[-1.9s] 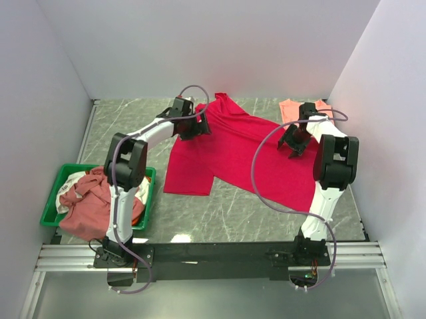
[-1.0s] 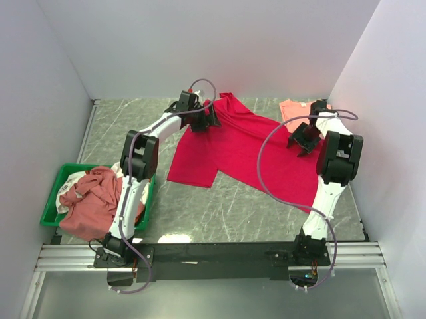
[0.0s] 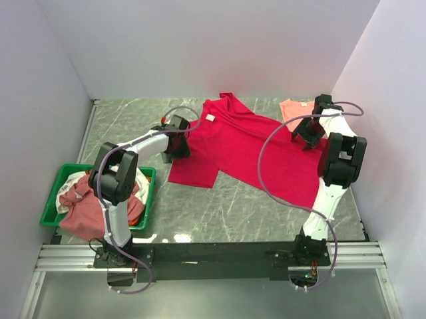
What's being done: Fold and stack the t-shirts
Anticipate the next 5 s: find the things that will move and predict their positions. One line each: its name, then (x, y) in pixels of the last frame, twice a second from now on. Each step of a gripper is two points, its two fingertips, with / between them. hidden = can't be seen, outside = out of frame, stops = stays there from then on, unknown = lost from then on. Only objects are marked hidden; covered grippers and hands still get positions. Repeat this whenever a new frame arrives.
robot's left gripper: (172, 162)/(185, 158) (168, 171)/(179, 168) (163, 179)/(174, 176) (169, 179)/(174, 177) (174, 177)/(174, 177) (176, 178)/(176, 178) (178, 178)/(178, 178) (176, 178)/(176, 178) (170, 175)/(170, 175) (171, 171)/(171, 171) (167, 169)/(167, 169)
robot's right gripper: (293, 142)/(302, 149) (292, 146)/(302, 153) (293, 144)/(303, 152) (293, 148)/(303, 155) (298, 165)/(308, 173) (313, 188)/(321, 199) (315, 204)/(323, 212) (312, 205)/(320, 212) (305, 204)/(313, 211) (305, 205)/(305, 205) (303, 204)/(303, 204)

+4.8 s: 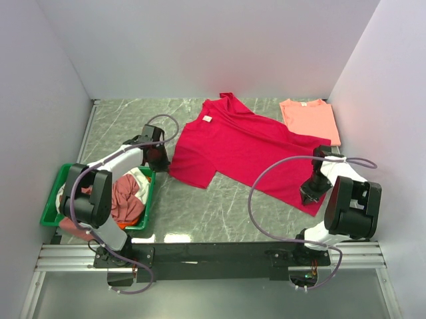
robot's left gripper: (169, 170)/(169, 170) (167, 167)/(167, 167) (165, 157)/(165, 157) (166, 156)/(166, 156) (166, 155)/(166, 155) (165, 155)/(165, 155) stops
robot's right gripper: (305, 204)/(305, 204) (298, 200)/(298, 200) (288, 184)/(288, 184) (294, 195)/(300, 200) (296, 210)/(303, 215) (298, 210)/(305, 216) (299, 208)/(305, 214) (298, 211)/(303, 217) (291, 214)/(297, 221) (282, 216)/(284, 218) (286, 220)/(286, 220)

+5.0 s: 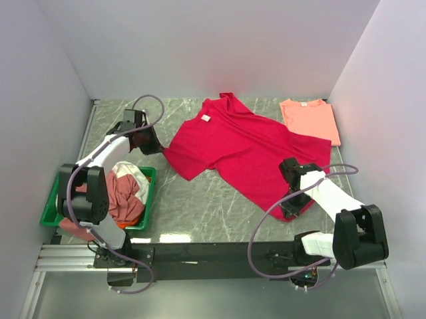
robot's left gripper: (164, 150)/(164, 150) (156, 146)/(156, 146) (153, 158)/(153, 158) (167, 142)/(167, 142) (177, 124)/(177, 124) (187, 115)/(187, 115) (189, 110)/(189, 110) (189, 113)/(189, 113) (180, 112)/(193, 103) (168, 137)/(182, 131) (167, 141)/(179, 135)
robot's right gripper: (287, 218)/(287, 218) (292, 222)/(292, 222) (288, 224)/(288, 224) (283, 216)/(283, 216) (298, 205)/(298, 205) (307, 205)/(307, 205) (313, 198)/(313, 198) (314, 193)/(314, 193) (315, 168)/(325, 179) (305, 183)/(314, 193) (303, 197)/(312, 207)

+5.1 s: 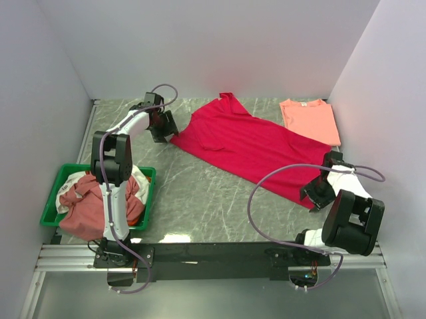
red t-shirt: (252, 148) (252, 148) (252, 149) (250, 150) (244, 153) (237, 157) (235, 159) stops
robot's left gripper: (168, 142)/(179, 136) (171, 145)/(180, 140) (177, 142)/(177, 142) (171, 145)/(171, 145) (163, 149)/(163, 149) (156, 153)/(156, 153) (145, 149)/(159, 143) (173, 162)/(184, 159) (178, 165)/(188, 161) (182, 161)/(190, 158) (189, 157)/(189, 156)
robot's right gripper: (302, 201)/(311, 211) (301, 204)/(308, 212) (303, 205)/(303, 205) (303, 206)/(303, 206) (297, 208)/(297, 208) (290, 217)/(290, 217) (283, 201)/(292, 210) (277, 192)/(285, 199) (273, 190)/(282, 198) stops

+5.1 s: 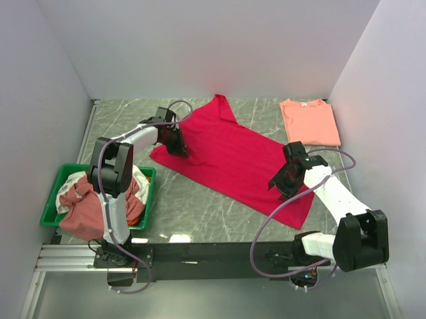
red t-shirt: (235, 159) (235, 159) (235, 159) (235, 159) (235, 159) (235, 159) (231, 159) (223, 157) (215, 156) stops
robot's left gripper: (190, 156)/(190, 156) (202, 147)/(202, 147) (211, 147)/(211, 147) (215, 148)/(215, 148) (216, 145)/(223, 141) (186, 142)/(194, 137) (179, 149)/(187, 145) (164, 143)/(172, 138) stops
robot's right gripper: (270, 190)/(278, 198) (270, 190)/(278, 198) (270, 192)/(278, 199) (269, 192)/(278, 200) (270, 194)/(279, 201) (273, 194)/(282, 201) (275, 204)/(284, 212) (274, 190)/(285, 198) (276, 190)/(285, 196) (279, 194)/(280, 194) (281, 194)/(282, 194)

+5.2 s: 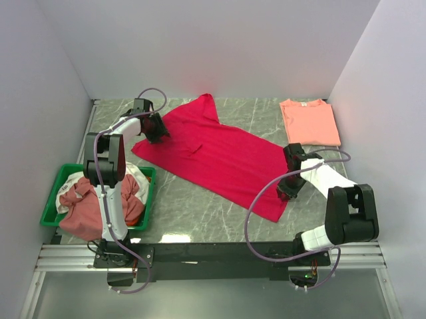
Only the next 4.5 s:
red t-shirt: (215, 156) (215, 156) (215, 156) (215, 156) (213, 157) (211, 160) (212, 163) (214, 163) (213, 165) (212, 168)
robot's left gripper: (162, 142)/(170, 137) (162, 142)/(170, 137) (162, 142)/(171, 136) (160, 144)/(172, 137) (159, 148)/(171, 141) (155, 153)/(168, 146) (158, 150)/(172, 144) (169, 146)/(182, 140) (167, 149)/(180, 144) (164, 155)/(177, 150)
robot's right gripper: (281, 197)/(283, 199) (284, 201)/(286, 202) (279, 193)/(285, 197) (267, 193)/(272, 197) (266, 197)/(272, 201) (267, 200)/(273, 205) (270, 190)/(277, 195) (266, 187)/(272, 192) (264, 190)/(271, 194) (263, 195)/(270, 199)

